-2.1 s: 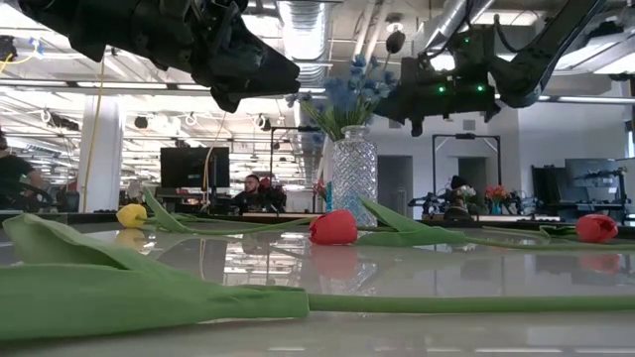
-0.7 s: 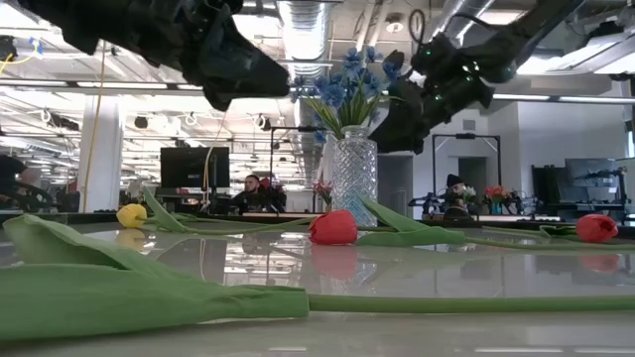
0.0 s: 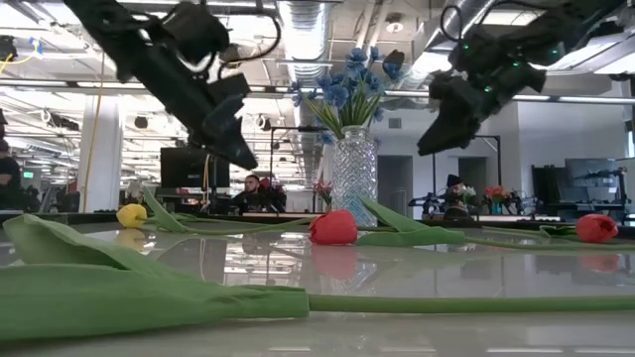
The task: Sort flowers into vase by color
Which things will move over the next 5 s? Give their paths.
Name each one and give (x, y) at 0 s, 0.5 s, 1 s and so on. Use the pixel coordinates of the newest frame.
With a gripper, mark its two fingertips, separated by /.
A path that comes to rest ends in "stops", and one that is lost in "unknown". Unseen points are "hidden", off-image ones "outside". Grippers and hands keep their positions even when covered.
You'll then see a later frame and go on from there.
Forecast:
black tulip: (189, 220) (189, 220) (189, 220) (175, 208) (134, 168) (118, 125) (135, 122) (129, 143) (129, 142) (133, 141) (149, 144)
robot's left gripper: (253, 167)/(257, 166) (230, 207)/(228, 209) (206, 227)/(200, 230) (197, 225)/(197, 225) (212, 159)/(212, 159) (167, 105)/(167, 105) (257, 102)/(257, 102) (254, 119)/(254, 119) (251, 118)/(251, 118) (250, 118)/(250, 118) (267, 112)/(265, 103)
robot's right gripper: (416, 144)/(418, 152) (415, 121)/(409, 132) (422, 118)/(413, 129) (437, 128)/(426, 141) (439, 62)/(416, 76) outside (335, 21)/(329, 2) (302, 91)/(294, 69) (310, 121)/(303, 103) (309, 116)/(308, 114) (344, 114)/(343, 114)

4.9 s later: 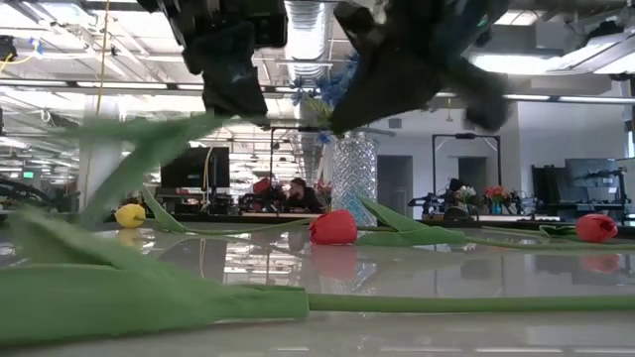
black tulip: (149, 144) hidden hidden hidden (338, 18) hidden (287, 45) (298, 47) (310, 44) (311, 43) (314, 50)
robot's left gripper: (262, 121)/(262, 113) (294, 30)/(291, 19) outside outside outside outside (296, 55)/(296, 55) (311, 70)/(311, 70) (332, 78)/(332, 78) (329, 84)/(329, 84) (329, 86)/(329, 86)
robot's right gripper: (331, 128)/(331, 127) outside outside outside outside/(320, 1) (367, 20)/(357, 46) (402, 46)/(394, 66) (409, 63)/(402, 80) stops

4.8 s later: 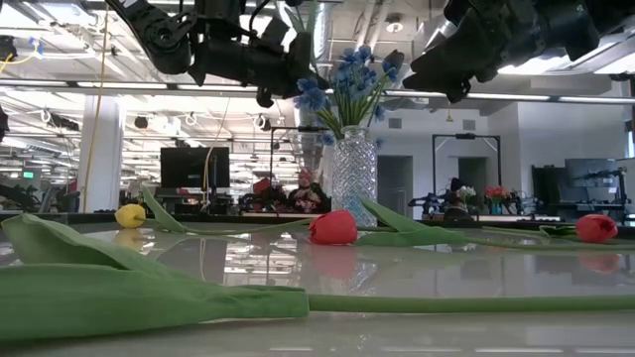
black tulip: (312, 44) (317, 60) (325, 71) (332, 83) (334, 88) stops
robot's left gripper: (329, 86)/(329, 86) (336, 103)/(336, 103) (336, 108)/(336, 108) (354, 126)/(354, 126) (348, 123)/(351, 121) (305, 95)/(310, 88) (255, 102)/(255, 93) (248, 43)/(237, 30) (249, 62)/(239, 52) (248, 69)/(239, 58) (238, 105)/(230, 96)
robot's right gripper: (411, 67)/(404, 84) (411, 66)/(404, 83) (411, 66)/(403, 83) (407, 50)/(399, 69) (408, 50)/(400, 69) (408, 51)/(400, 70) (439, 66)/(426, 88) (479, 126)/(450, 146) (474, 210)/(460, 213) (478, 259)/(467, 251) (402, 126)/(402, 127)

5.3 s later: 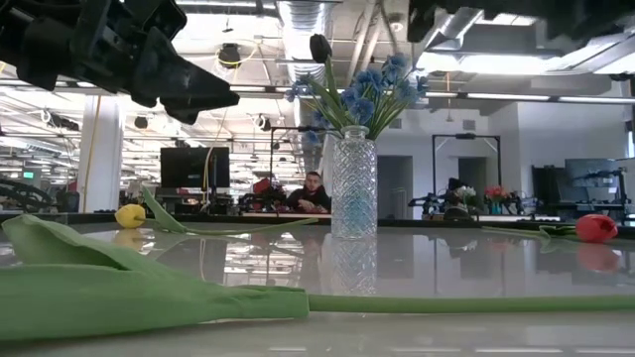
red tulip: hidden (353, 25) (352, 29) (340, 45) (331, 61) stops
red tulip: (568, 231) (568, 231) (568, 231) (568, 231) (568, 231) (568, 231) (568, 231) (568, 231) (568, 231) (562, 231) (511, 183)
robot's left gripper: (237, 98)/(228, 90) (241, 85)/(233, 75) (241, 86)/(232, 77) (240, 83)/(231, 73) (239, 81)/(229, 71) (239, 81)/(229, 71) (239, 81)/(229, 71) (238, 84)/(228, 74) (237, 90)/(227, 80) (234, 99)/(224, 89) (236, 98)/(227, 89)
robot's right gripper: outside outside outside (341, 16)/(341, 24) (354, 21)/(353, 43) (442, 74)/(428, 84) (485, 166)/(462, 154) (543, 216)/(508, 207) (562, 226)/(528, 226) (544, 240)/(534, 240) (529, 216)/(529, 216)

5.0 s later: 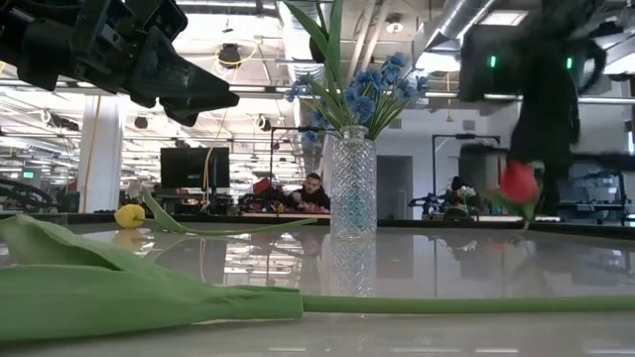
red tulip: (332, 64) (332, 64) (332, 64) (330, 65) (321, 68) (312, 69) (336, 63) (325, 64) (327, 64) stops
red tulip: (518, 194) (429, 61) (381, 30) (370, 40) (369, 40) (371, 40) (371, 40) (365, 45) (365, 51) (375, 62) (382, 67)
robot's right gripper: (531, 221)/(531, 221) (420, 59)/(419, 59) outside outside outside outside outside (373, 5)/(372, 6) (366, 39)/(365, 41) (389, 35)/(382, 50) outside/(438, 29)

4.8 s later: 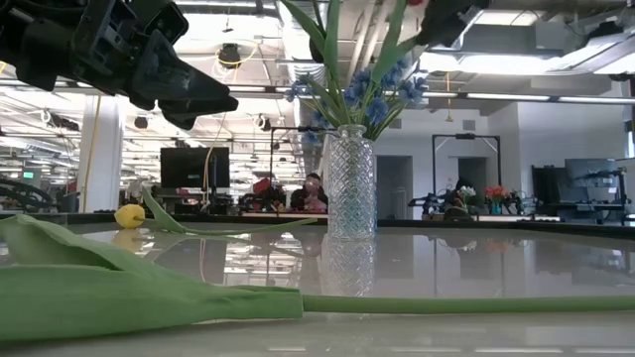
yellow tulip: (169, 296) (169, 296) (169, 296) (169, 296) (169, 296) (169, 298) (236, 217) (372, 48) hidden hidden hidden
robot's left gripper: (236, 103)/(227, 94) (236, 103)/(228, 94) (236, 103)/(228, 93) (237, 101)/(229, 90) (239, 93)/(231, 83) (238, 91)/(230, 80) (239, 90)/(230, 79) (238, 89)/(230, 77) (239, 83)/(229, 71) stops
robot's right gripper: (432, 16)/(418, 42) outside/(487, 5) outside (475, 24)/(403, 106) (364, 181)/(320, 208) outside/(326, 338) outside outside outside outside outside

